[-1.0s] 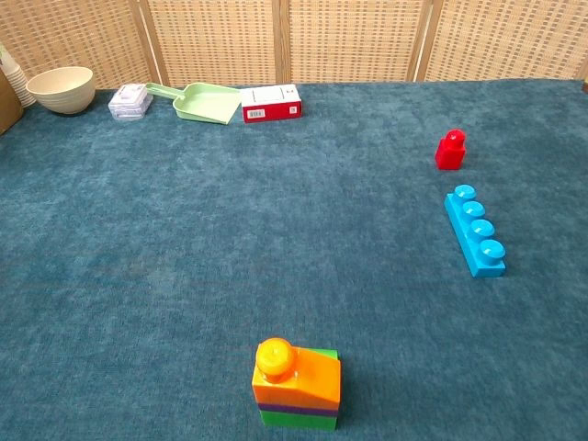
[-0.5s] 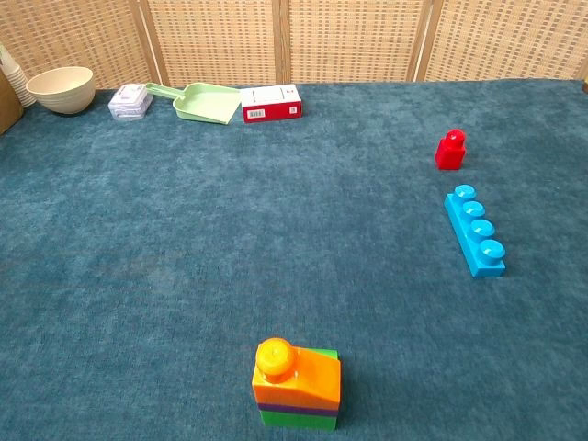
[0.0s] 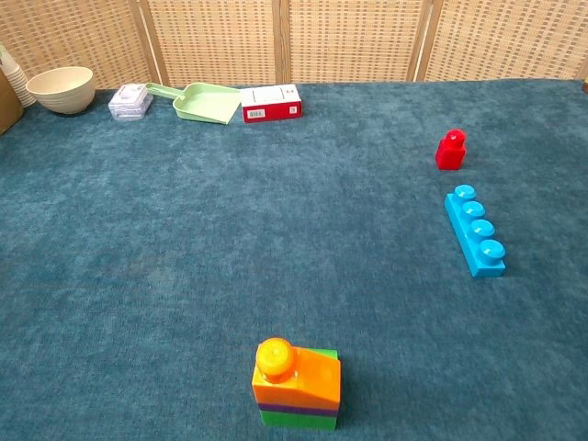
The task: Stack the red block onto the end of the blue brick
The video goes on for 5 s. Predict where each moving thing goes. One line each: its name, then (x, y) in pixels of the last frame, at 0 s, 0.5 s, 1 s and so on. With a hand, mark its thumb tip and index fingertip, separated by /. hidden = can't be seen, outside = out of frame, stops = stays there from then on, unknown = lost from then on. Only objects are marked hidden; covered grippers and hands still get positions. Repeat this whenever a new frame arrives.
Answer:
red block: (450, 151) (450, 151) (450, 151) (450, 151) (450, 151) (450, 151) (450, 151) (449, 149) (443, 140) (462, 136) (487, 155)
robot hand: outside (516, 118)/(485, 72) (465, 117)/(443, 85) (454, 156)/(437, 122) (455, 161)/(440, 129) (450, 161)/(440, 136) (447, 157)/(443, 139) (443, 156)/(441, 139) (438, 146)/(436, 129) (459, 143)/(455, 122) (484, 164)/(479, 141)

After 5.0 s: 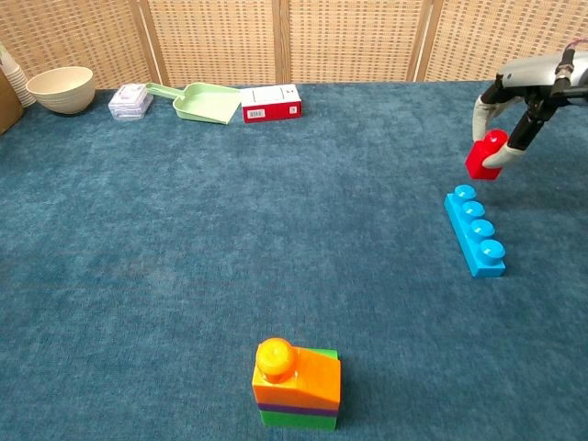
red block: (487, 155) (481, 168) (479, 175) (471, 175) (472, 179) (474, 184) (476, 188) (480, 194) (483, 198) stops
long blue brick: (475, 232) (475, 232) (475, 232) (475, 232) (477, 234) (479, 237) (481, 241) (484, 245) (489, 248) stops
robot hand: (484, 164)/(479, 141) (479, 176)/(472, 153) (477, 184)/(469, 162) (469, 184)/(461, 162) (469, 187)/(462, 165) (471, 192)/(464, 170) (474, 197)/(466, 175) (477, 204)/(470, 182) (484, 207)/(473, 182) (495, 192)/(470, 155) (516, 127)/(503, 97)

